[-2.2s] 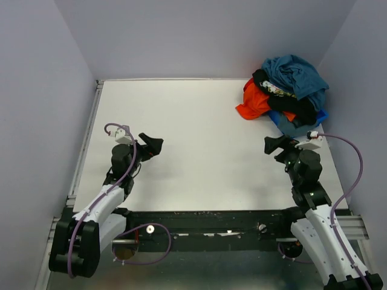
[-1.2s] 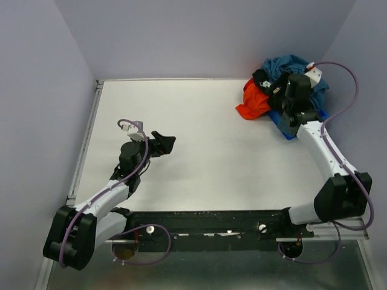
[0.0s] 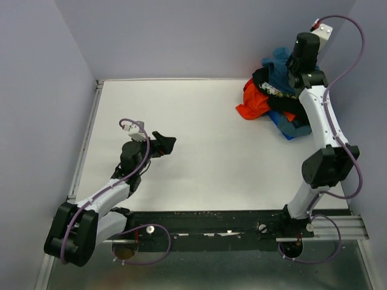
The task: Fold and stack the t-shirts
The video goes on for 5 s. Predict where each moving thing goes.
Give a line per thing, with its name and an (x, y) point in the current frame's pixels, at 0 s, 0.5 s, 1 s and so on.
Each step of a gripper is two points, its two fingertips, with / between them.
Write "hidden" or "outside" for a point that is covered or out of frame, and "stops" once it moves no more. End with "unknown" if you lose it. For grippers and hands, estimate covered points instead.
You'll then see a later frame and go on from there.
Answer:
teal t-shirt: (291, 74) (246, 85) (208, 113) (216, 138) (216, 138) (216, 138) (216, 137) (216, 136) (216, 134) (215, 133) (211, 121)
robot's left gripper: (161, 140)/(175, 138) (161, 138)/(175, 137) (157, 137)/(171, 135) (159, 139)/(173, 135) (161, 126)/(174, 119) (165, 125)/(176, 119) (177, 119)/(177, 119) (172, 102)/(172, 102) (171, 101)/(171, 101) (171, 99)/(171, 99) (170, 78)/(170, 78)
robot's right gripper: (296, 58)/(296, 58) (245, 37)/(245, 37) (231, 96)/(250, 95) (225, 138)/(240, 137) (206, 174)/(218, 171) (210, 180)/(222, 177) (212, 181)/(223, 178) (207, 191)/(215, 188) (210, 179)/(217, 177) (207, 188)/(216, 184) (229, 151)/(229, 151)

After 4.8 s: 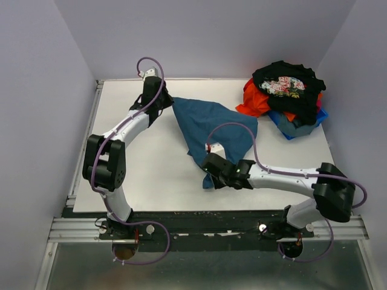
teal t-shirt: (215, 132) (208, 111) (213, 136) (211, 147) (212, 148) (212, 147) (207, 143) (201, 135) (191, 122) (189, 121) (184, 119)
robot's left gripper: (171, 97)/(171, 97) (150, 24)/(150, 24) (116, 49)/(121, 46) (174, 118)/(188, 114) (183, 134)/(194, 133) (192, 137)/(202, 138) (200, 133)/(200, 133) (171, 98)/(171, 98) (162, 71)/(162, 71) (160, 70)/(160, 70) (152, 65)/(152, 65)
robot's right gripper: (216, 180)/(216, 180) (256, 97)/(256, 97) (237, 92)/(237, 92) (223, 127)/(223, 127) (204, 127)/(204, 127) (201, 122)/(201, 122) (199, 126)/(208, 124) (216, 150)/(224, 148) (209, 153)/(221, 150) (196, 129)/(211, 126) (213, 111)/(213, 111)

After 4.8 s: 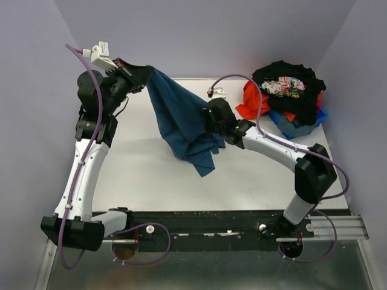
teal t-shirt: (186, 120) (183, 117) (169, 118) (169, 123) (169, 124) (169, 124) (170, 124) (219, 112) (222, 119) (189, 105) (200, 63)
robot's left gripper: (152, 66)/(152, 66) (145, 59)/(145, 59) (113, 63)/(113, 63) (114, 77)/(114, 77) (114, 76)/(114, 76) (113, 76)/(113, 76) (116, 71)/(116, 71) (102, 49)/(102, 49) (83, 33)/(83, 33) (96, 21)/(96, 21) (103, 54)/(103, 54)
robot's right gripper: (205, 121)/(205, 121) (210, 106)/(227, 102) (201, 131)/(215, 127) (209, 148)/(216, 146) (214, 151)/(221, 150) (214, 151)/(214, 151) (226, 117)/(226, 117) (295, 50)/(295, 50) (320, 36)/(320, 36) (271, 30)/(271, 30) (278, 37)/(278, 37)

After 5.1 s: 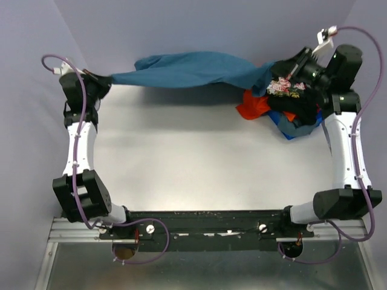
teal t-shirt: (200, 71) (194, 120) (192, 130) (191, 127) (191, 126) (191, 126) (191, 126) (191, 126) (191, 126) (190, 126) (187, 127)
robot's left gripper: (110, 76)/(110, 76) (123, 137)/(123, 137) (124, 152)/(124, 152) (120, 141)/(120, 141) (119, 138)/(119, 138) (120, 138)/(120, 138) (113, 142)/(119, 128) (119, 165)/(124, 153) (122, 163)/(124, 155) (122, 158)/(122, 158) (115, 158)/(115, 158)
robot's right gripper: (269, 66)/(269, 66) (258, 146)/(258, 146) (252, 131)/(252, 131) (247, 108)/(247, 108) (243, 107)/(243, 107) (243, 104)/(243, 104) (240, 118)/(249, 121) (247, 143)/(253, 146) (244, 147)/(251, 153) (240, 151)/(247, 159) (247, 148)/(251, 152)

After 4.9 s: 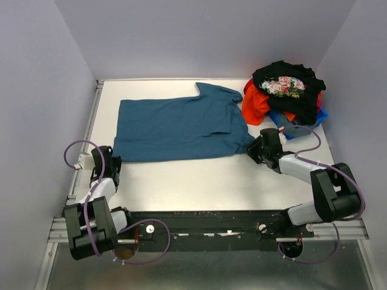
teal t-shirt: (187, 126) (186, 128) (186, 129) (186, 129) (186, 129) (184, 129) (183, 129) (183, 127) (185, 130) (190, 135) (182, 119)
robot's left gripper: (117, 157)/(117, 157) (113, 160)/(113, 160) (113, 159)/(113, 159) (113, 159)/(113, 159) (112, 158)/(112, 158) (110, 159)/(110, 159) (109, 158)/(109, 158) (109, 158)/(109, 158) (100, 140)/(100, 140) (115, 170)/(115, 170) (86, 118)/(86, 118)
robot's right gripper: (245, 147)/(249, 153) (259, 149)/(260, 151) (259, 145)/(268, 153) (248, 150)/(255, 157) (244, 149)/(249, 156) (260, 147)/(266, 155) (254, 154)/(260, 161) (252, 154)/(252, 154) (262, 123)/(262, 123) (265, 167)/(265, 167) (268, 99)/(268, 99)

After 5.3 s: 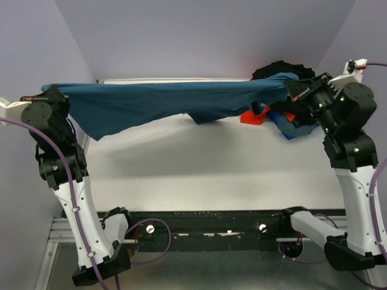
teal t-shirt: (169, 102) (176, 97) (188, 82) (198, 101) (190, 142) stops
robot's left gripper: (52, 87)/(52, 87) (55, 71)/(55, 71) (56, 45)/(56, 45) (94, 123)/(94, 123) (114, 174)/(114, 174) (100, 176)/(104, 157) (121, 147)/(130, 135) (176, 140)/(187, 136) (200, 143)/(208, 140) (206, 146)/(212, 144) (209, 148)/(214, 146)
robot's right gripper: (288, 80)/(288, 80) (269, 47)/(269, 47) (274, 22)/(274, 22) (259, 105)/(259, 105) (264, 164)/(264, 164) (266, 154)/(273, 161) (246, 140)/(253, 143) (243, 131)/(249, 133) (242, 137)/(244, 137) (242, 135)/(242, 135) (242, 134)/(242, 134)

